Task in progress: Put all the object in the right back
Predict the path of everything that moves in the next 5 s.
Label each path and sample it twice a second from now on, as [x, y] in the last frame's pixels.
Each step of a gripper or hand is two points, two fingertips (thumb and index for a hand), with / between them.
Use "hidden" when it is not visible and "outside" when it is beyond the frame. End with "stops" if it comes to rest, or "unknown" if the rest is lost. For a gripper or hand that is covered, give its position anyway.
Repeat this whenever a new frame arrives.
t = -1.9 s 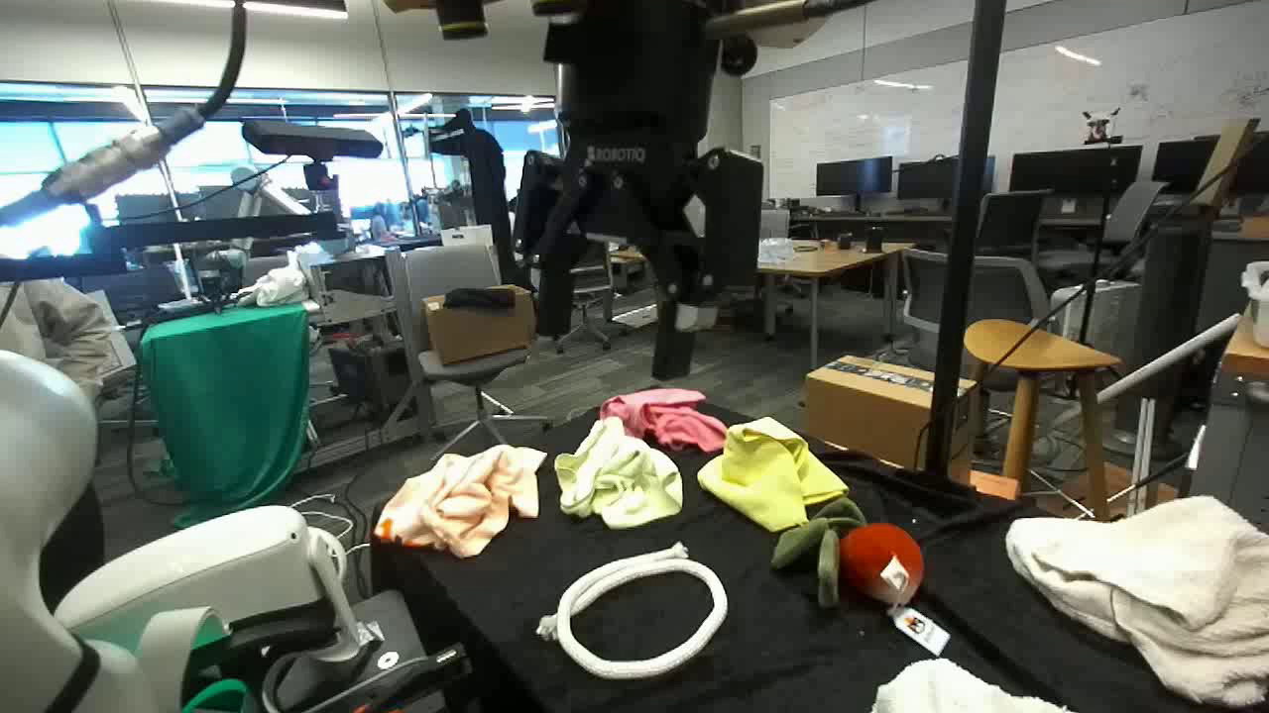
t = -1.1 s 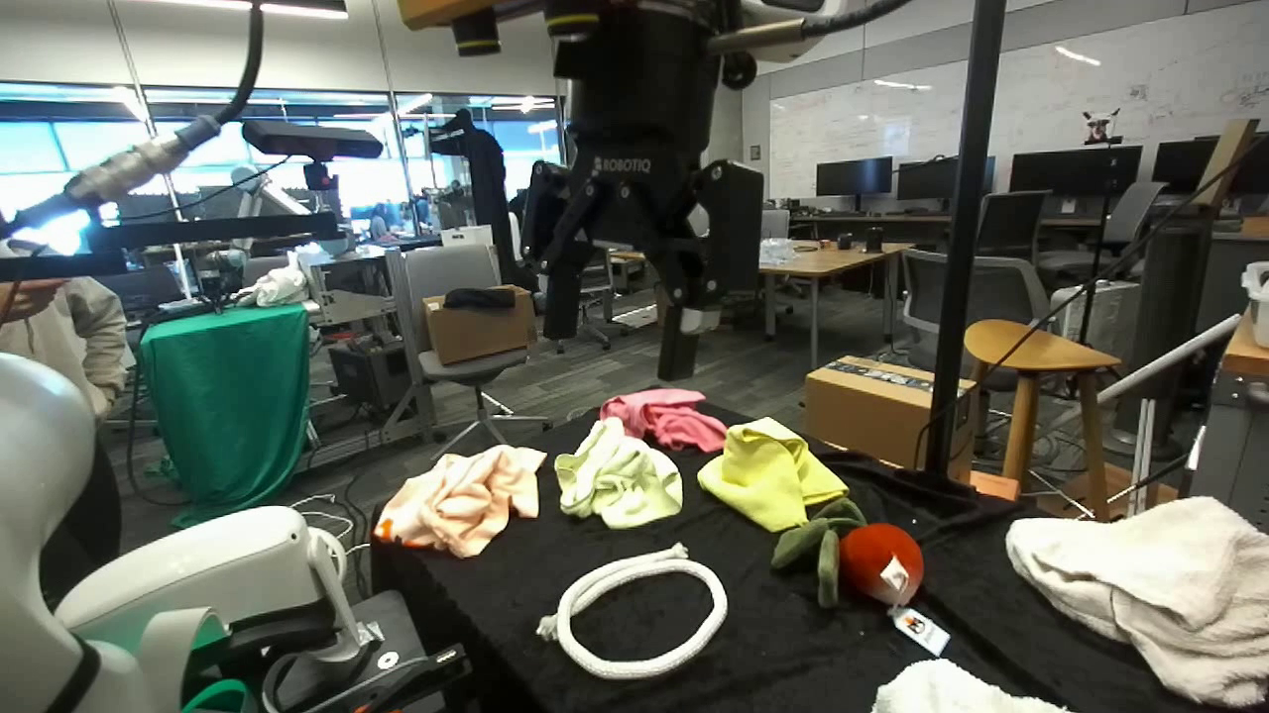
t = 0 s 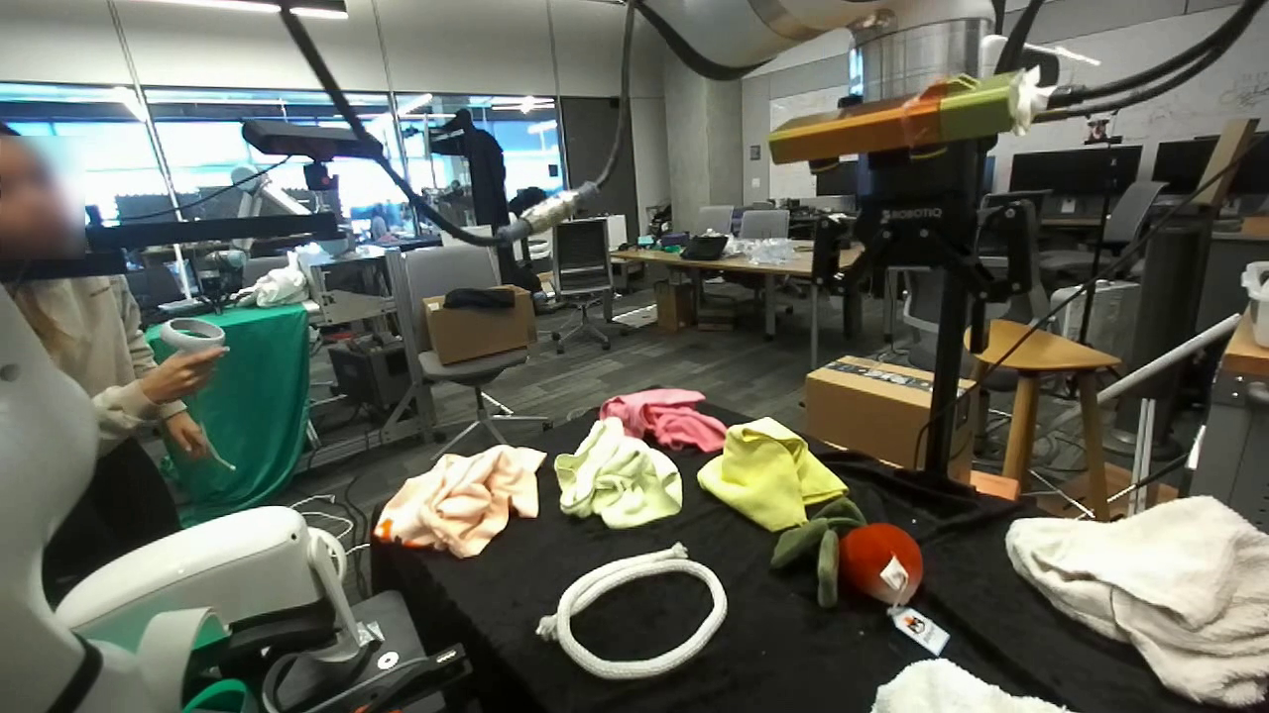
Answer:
hand on the left: [198, 351]/[224, 351] [235, 361]/[262, 360] [262, 372]/[290, 371] [219, 389]/[248, 394] [186, 405]/[211, 411] [167, 415]/[189, 421] [160, 416]/[181, 425] [153, 420]/[175, 429] [162, 445]/[188, 453] [170, 470]/[201, 476] [182, 487]/[214, 492]
hand on the right: [186, 448]/[206, 459] [232, 437]/[249, 449] [272, 428]/[286, 440] [278, 431]/[292, 443] [278, 432]/[292, 445] [276, 433]/[290, 447] [273, 437]/[287, 450] [269, 440]/[283, 454] stops
gripper: [982, 350]/[863, 340] [1027, 368]/[918, 355] [1043, 345]/[942, 333] [1067, 365]/[969, 346] [1096, 406]/[993, 378] [1087, 445]/[991, 406] [1055, 448]/[965, 404] [1024, 464]/[940, 416] [1026, 502]/[942, 450] [1046, 539]/[961, 485] [1078, 580]/[990, 521]

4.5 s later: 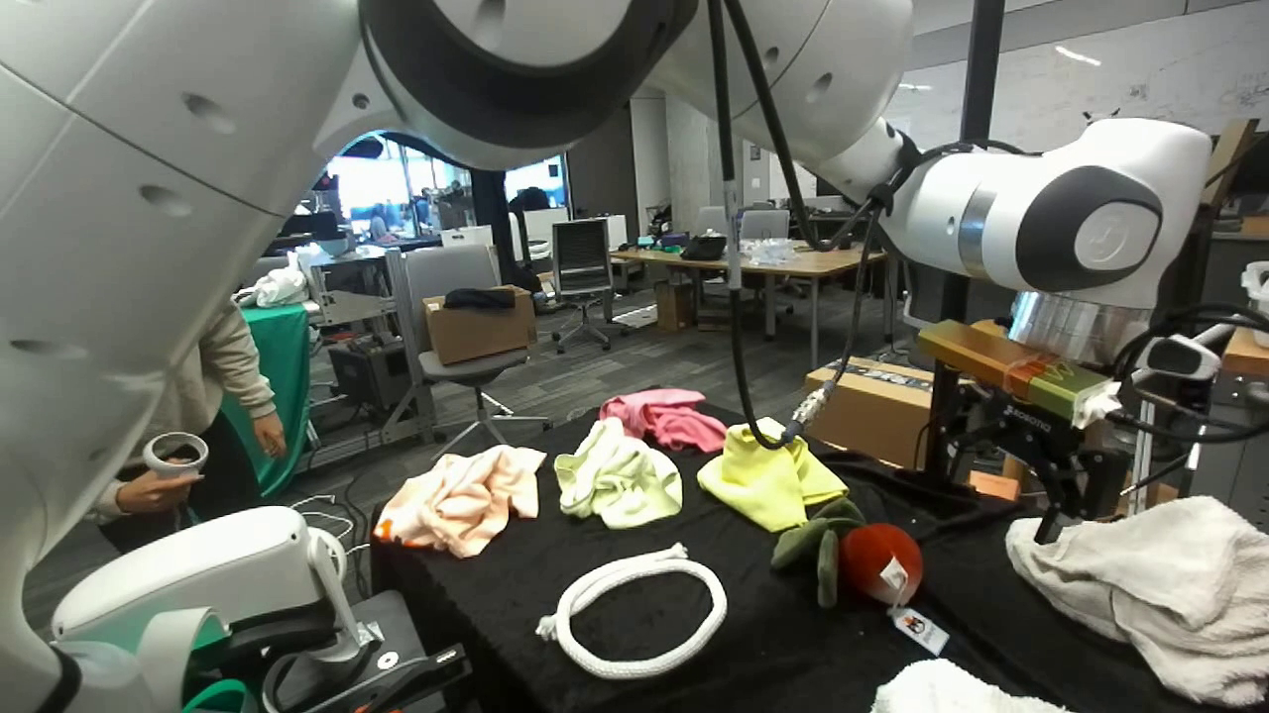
cream terry towel: [1162, 590] [1162, 590] [1162, 590] [1162, 591] [1162, 593] [1160, 595] [1154, 593] [1130, 591] [1088, 597] [1077, 598] [1077, 598]
hand on the left: [171, 471]/[202, 477] [183, 488]/[215, 493] [195, 504]/[228, 508] [206, 517]/[239, 521] [212, 515]/[244, 519] [209, 499]/[240, 505] [200, 481]/[232, 487] outside outside outside outside
gripper: [1047, 542]/[962, 487] [1083, 583]/[993, 522] [1129, 598]/[1033, 535] [1170, 619]/[1069, 558] [1207, 630]/[1102, 569] [1164, 623]/[1115, 594] [1113, 596]/[1109, 594] [1091, 523]/[1080, 518] [1080, 437]/[1068, 433] [1055, 355]/[1043, 352] [980, 396]/[951, 387]

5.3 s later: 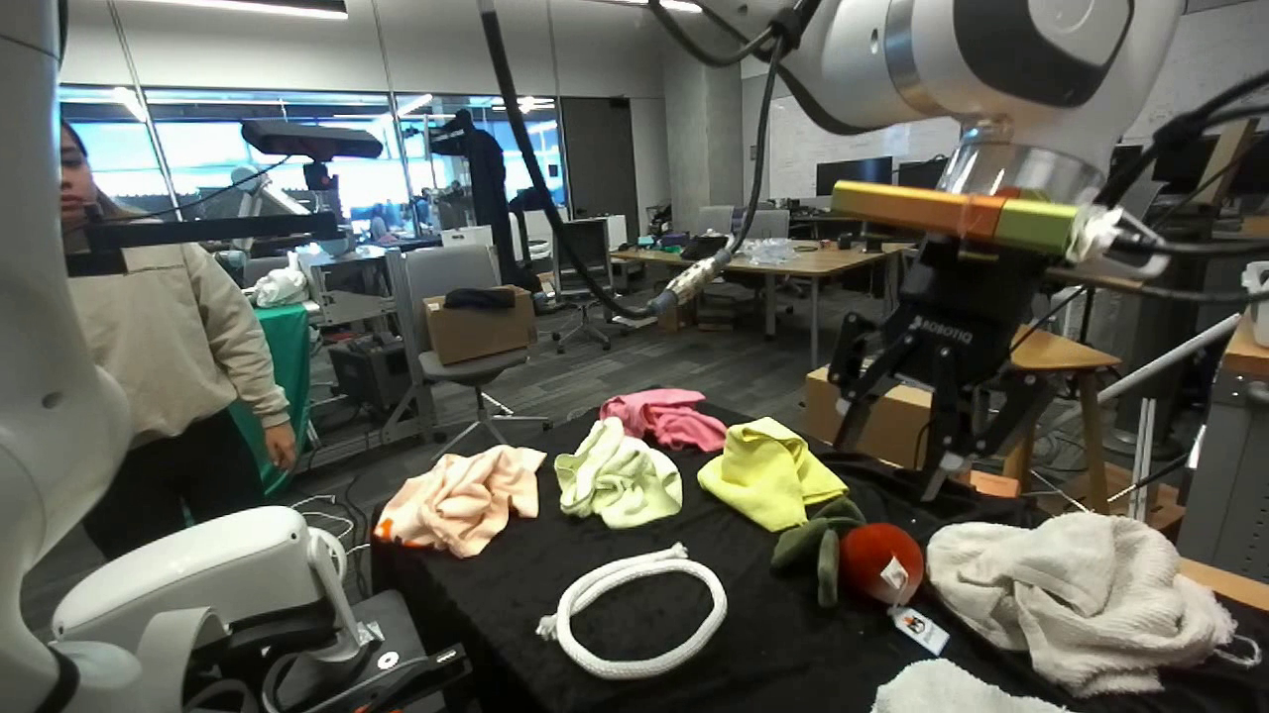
white towel: [964, 699] [964, 699] [964, 699] [964, 699] [964, 699] [968, 703] [972, 707] [1011, 644] [1051, 580] [1041, 501] [1025, 492]
gripper: [923, 498]/[852, 458] [875, 608]/[786, 527] [924, 703]/[833, 609] outside/[904, 682] outside/[923, 693] outside outside [1007, 692]/[996, 682] [1031, 531]/[1020, 524] [987, 428]/[979, 424] [963, 432]/[955, 428]

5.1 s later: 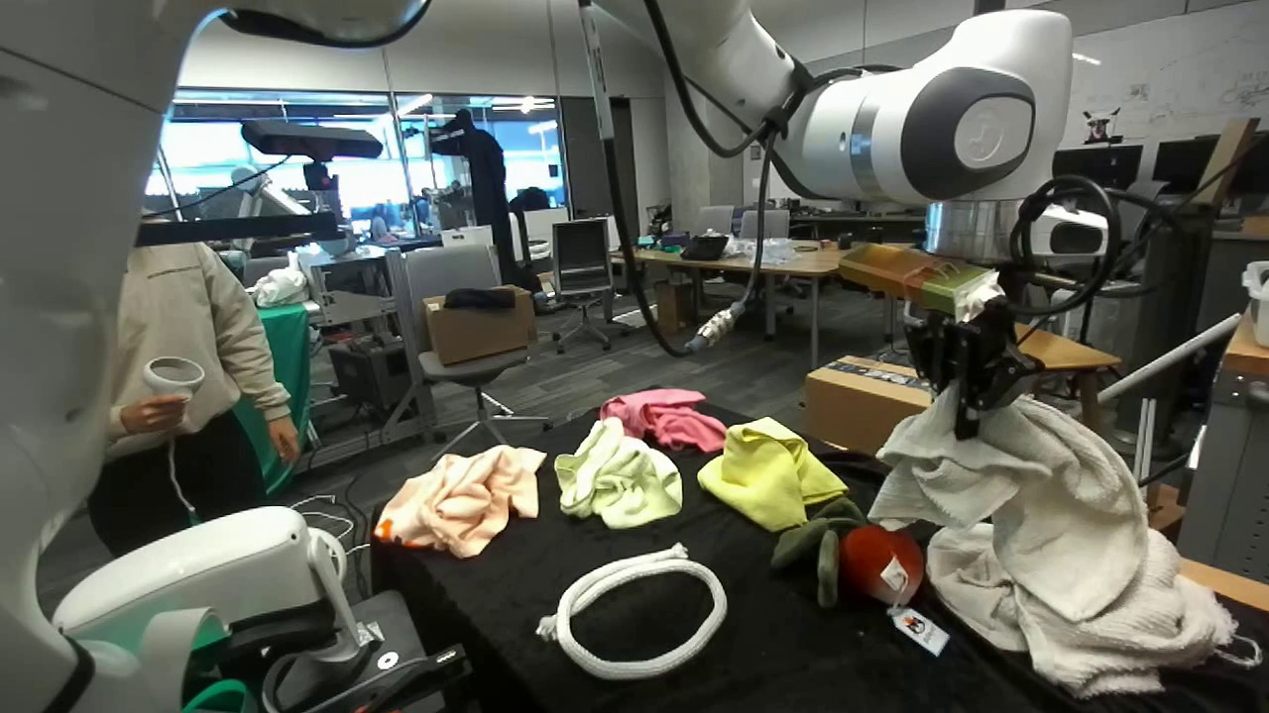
white towel: [1023, 493] [1031, 549] stops
hand on the left: [165, 396]/[190, 398] [142, 391]/[170, 396] [109, 378]/[129, 388] [92, 373]/[110, 381] outside outside outside outside outside outside outside
hand on the right: [276, 448]/[289, 461] [272, 451]/[286, 463] [242, 465]/[258, 477] [214, 451]/[230, 462] outside outside outside outside outside outside outside
gripper: [966, 436]/[953, 429] [1004, 461]/[941, 429] [1006, 500]/[918, 461] [914, 542]/[831, 500] [770, 573]/[703, 530] [713, 664]/[640, 615] [691, 692]/[616, 647] [684, 633]/[613, 602] [644, 607]/[578, 583] [625, 617]/[560, 594] [629, 620]/[562, 600]

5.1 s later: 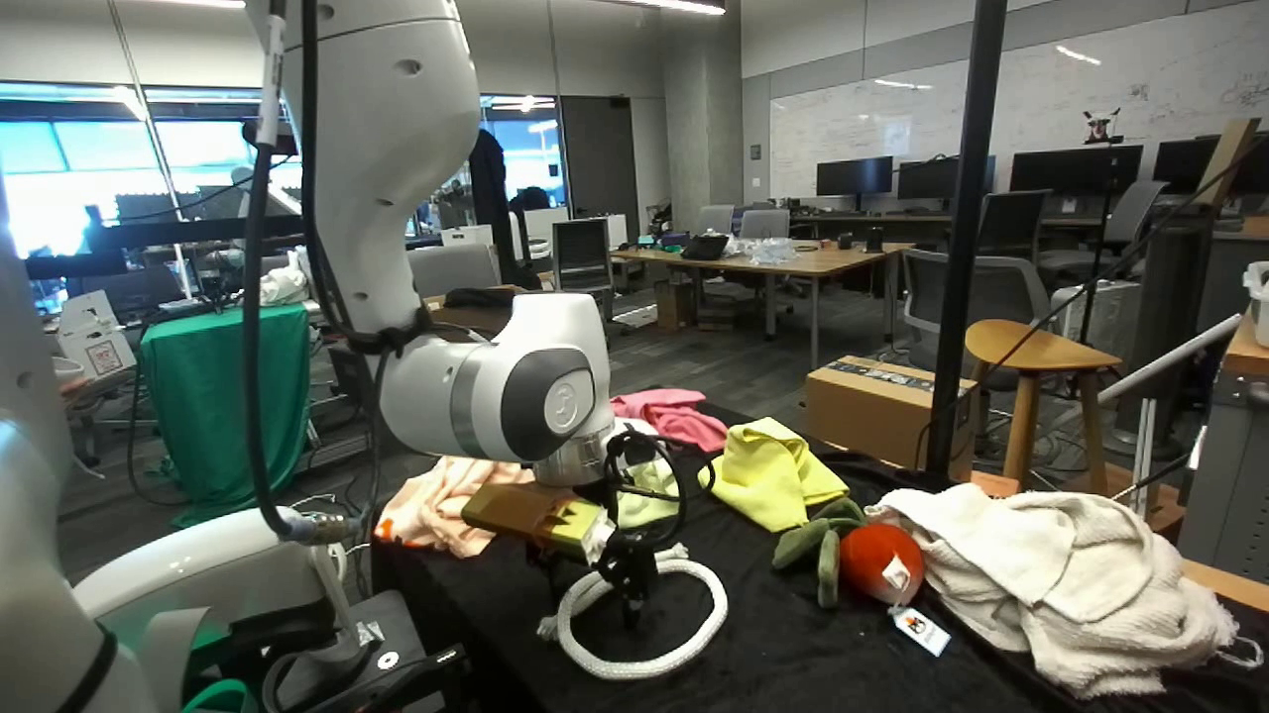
coiled white rope: [637, 612] [637, 612] [640, 614] [650, 616] [662, 618] [674, 618] [695, 595] [717, 572] [808, 519] [921, 453] [925, 452]
hand on the left: outside outside outside outside outside outside outside [65, 339]/[99, 335] [91, 332]/[123, 330] [138, 339]/[167, 339] [166, 357]/[195, 358]
hand on the right: outside outside outside outside outside outside outside [87, 479]/[105, 489] [100, 487]/[120, 497] [129, 482]/[151, 492] [141, 478]/[163, 488]
gripper: [630, 620]/[563, 600] [639, 615]/[571, 599] [650, 610]/[581, 596] [649, 612]/[584, 599] [628, 617]/[607, 612] [625, 613]/[617, 612] [644, 580]/[637, 579] [682, 533]/[677, 532] [776, 486]/[771, 484] [909, 400]/[902, 400] [899, 398]/[894, 398]

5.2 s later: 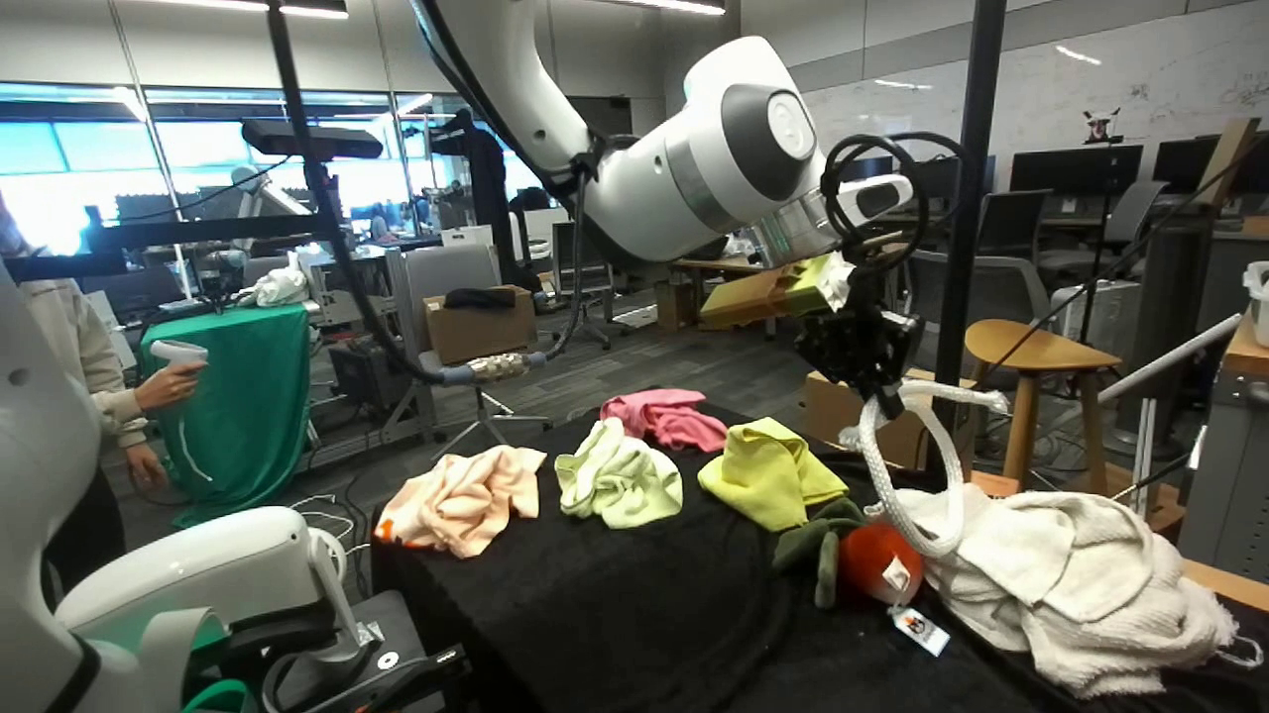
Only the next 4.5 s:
coiled white rope: [916, 458] [905, 503] [880, 555] stops
hand on the left: [174, 364]/[204, 366] [174, 361]/[209, 361] [159, 345]/[196, 341] [151, 327]/[189, 327] [169, 331]/[205, 332] [199, 347]/[234, 346] [230, 362]/[262, 361] [257, 370]/[288, 370] [258, 378]/[289, 378] [251, 389]/[281, 391]
hand on the right: [143, 477]/[165, 487] [141, 479]/[163, 489] [141, 475]/[163, 485] [136, 475]/[154, 485] [127, 479]/[145, 489] [116, 484]/[137, 495] [105, 489]/[128, 500] stops
gripper: [893, 413]/[888, 413] [870, 454]/[863, 454] [875, 452]/[821, 453] [840, 431]/[764, 434] [743, 417]/[676, 422] [689, 405]/[630, 409] [729, 416]/[673, 417] [780, 431]/[724, 428] [781, 428]/[728, 425] [789, 451]/[736, 447]

